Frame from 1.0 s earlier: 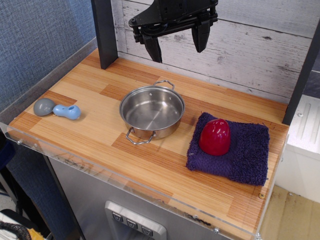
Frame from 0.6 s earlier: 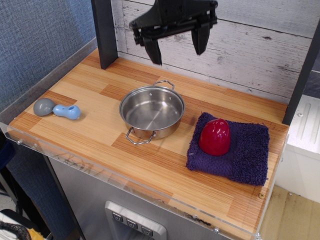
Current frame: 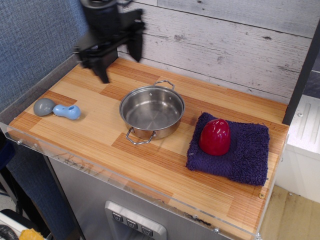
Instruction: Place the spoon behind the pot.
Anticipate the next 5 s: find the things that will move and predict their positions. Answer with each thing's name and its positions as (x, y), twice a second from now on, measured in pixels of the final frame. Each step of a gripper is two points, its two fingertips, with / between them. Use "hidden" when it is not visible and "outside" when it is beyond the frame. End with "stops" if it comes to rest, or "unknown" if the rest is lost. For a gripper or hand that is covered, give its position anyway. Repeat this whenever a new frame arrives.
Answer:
blue-handled gray spoon: (57, 109) (57, 109) (57, 109) (56, 110) (54, 113) (51, 106) (59, 88) (84, 68) (110, 71) (124, 73) (125, 76)
black robot gripper: (106, 83)/(138, 61) (74, 95)/(102, 72) (58, 115)/(83, 93) (56, 124)/(75, 107) (56, 124)/(67, 114) (53, 117)/(65, 107) (61, 99)/(73, 89) (86, 78)/(96, 69) (111, 80)/(121, 71) (124, 83)/(133, 73) (121, 89)/(136, 75)

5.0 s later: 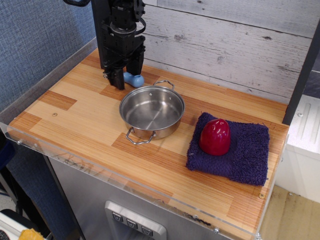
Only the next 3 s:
black robot gripper: (121, 89)/(136, 75) (116, 90)/(135, 74) (110, 74)/(132, 57) (99, 53)/(123, 34) (88, 40)/(113, 18) (84, 35)/(109, 12) (84, 35)/(109, 12)

